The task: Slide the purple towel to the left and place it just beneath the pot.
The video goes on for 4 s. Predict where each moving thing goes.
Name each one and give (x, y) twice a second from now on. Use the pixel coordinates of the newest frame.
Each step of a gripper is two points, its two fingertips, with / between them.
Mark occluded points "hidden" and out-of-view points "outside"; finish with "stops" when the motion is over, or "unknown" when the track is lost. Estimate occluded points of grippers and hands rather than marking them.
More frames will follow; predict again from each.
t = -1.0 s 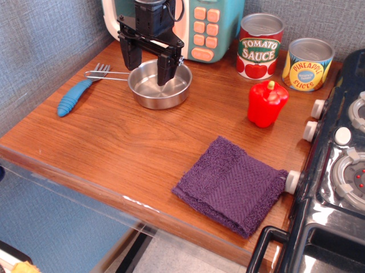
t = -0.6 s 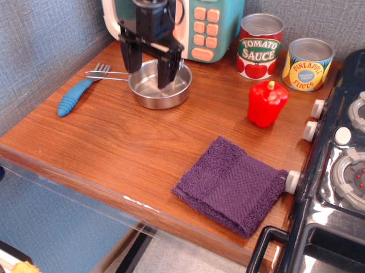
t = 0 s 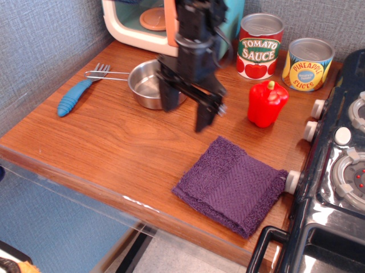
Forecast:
purple towel: (231, 185) (231, 185) (231, 185) (233, 185) (233, 182) (203, 166) (156, 145) (124, 140) (107, 138)
black robot gripper: (168, 111)/(199, 132) (186, 144)/(219, 167) (204, 176)/(240, 203) (205, 179)/(242, 204) (205, 176)/(242, 200) (177, 161)/(212, 183) (132, 140)/(164, 159) (107, 131)/(138, 149) (100, 122)/(131, 140)

